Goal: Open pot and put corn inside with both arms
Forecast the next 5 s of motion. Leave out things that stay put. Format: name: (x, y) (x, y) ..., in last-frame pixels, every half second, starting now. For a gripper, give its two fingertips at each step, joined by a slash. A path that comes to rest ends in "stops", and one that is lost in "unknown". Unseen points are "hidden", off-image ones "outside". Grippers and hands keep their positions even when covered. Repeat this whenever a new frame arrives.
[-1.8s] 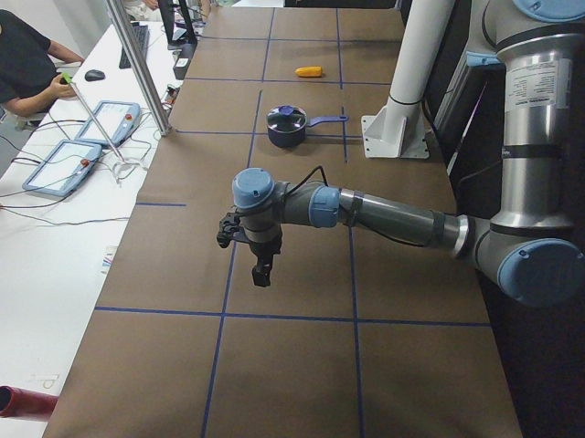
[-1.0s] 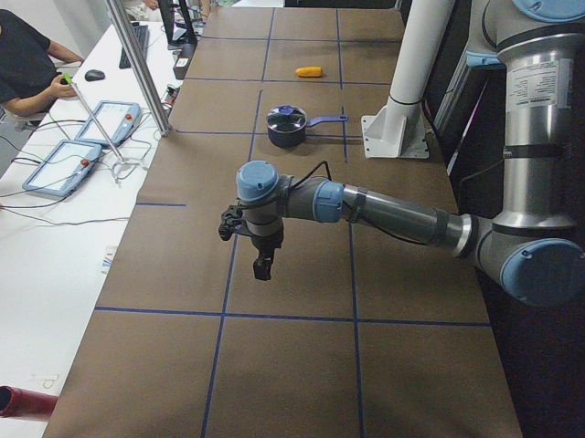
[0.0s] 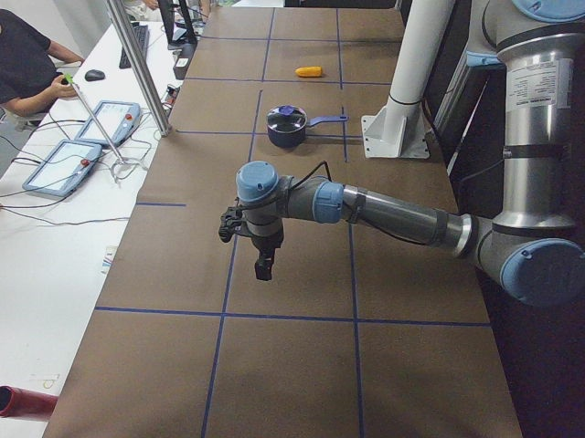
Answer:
glass lid with blue knob: (286, 118) (286, 118) (286, 118) (286, 118) (286, 118) (286, 118) (286, 118) (285, 114) (285, 109) (285, 128) (286, 156)
robot's left gripper: (269, 279)/(277, 250) (264, 255)/(271, 227) (271, 198)/(275, 174) (300, 147)/(300, 129) (301, 122)/(299, 107) (291, 115)/(289, 101) (288, 118)/(286, 105) (287, 119)/(286, 109) (285, 111)/(285, 102) (284, 126)/(285, 116) (285, 162)/(287, 152)

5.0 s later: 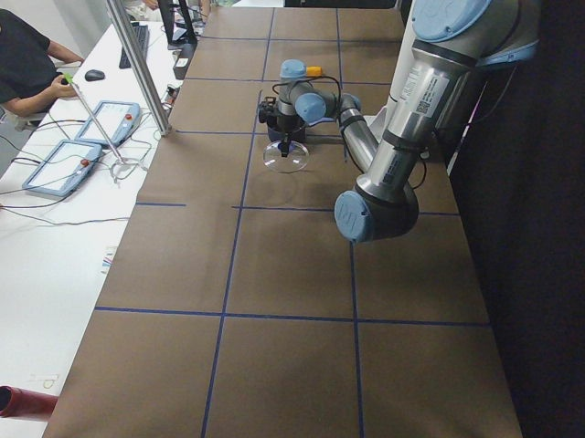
glass lid with blue knob: (286, 156) (288, 172) (289, 187) stops
yellow corn cob: (309, 72) (309, 72) (309, 72) (309, 72) (309, 72) (309, 72) (307, 74) (302, 77) (297, 83) (287, 99) (284, 112)
robot's left gripper: (285, 162)/(287, 151) (286, 181)/(287, 170) (288, 187)/(290, 172) (283, 186)/(285, 168) (281, 200)/(283, 181) stops
robot's right gripper: (304, 6)/(301, 0) (304, 7)/(301, 1) (304, 9)/(301, 3) (302, 24)/(300, 18) (299, 54)/(301, 47) (305, 70)/(306, 62) (309, 75)/(309, 67) (309, 76)/(309, 72) (293, 91)/(294, 88) (282, 110)/(285, 107) (282, 118)/(285, 115)

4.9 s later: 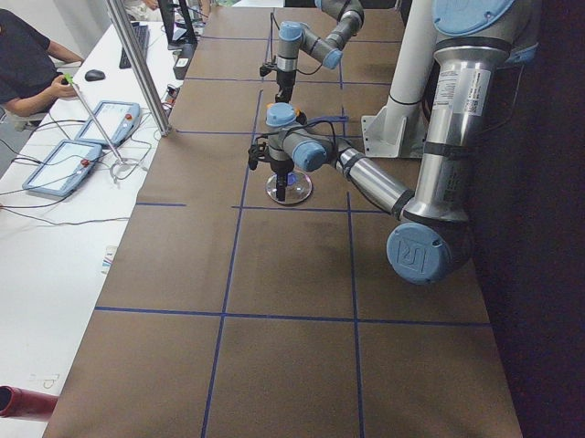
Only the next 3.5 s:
yellow corn cob: (283, 110) (286, 117) (288, 123) stops
robot's left gripper: (282, 200)/(284, 181) (282, 201)/(284, 181) (277, 210)/(282, 190) (259, 239)/(268, 216) (244, 285)/(256, 256) (250, 300)/(262, 270) (257, 302)/(265, 270) (263, 302)/(270, 270)
robot's right gripper: (281, 116)/(284, 113) (283, 120)/(287, 116) (285, 100)/(291, 93) (283, 55)/(285, 49) (285, 21)/(284, 14) (292, 8)/(289, 1) stops

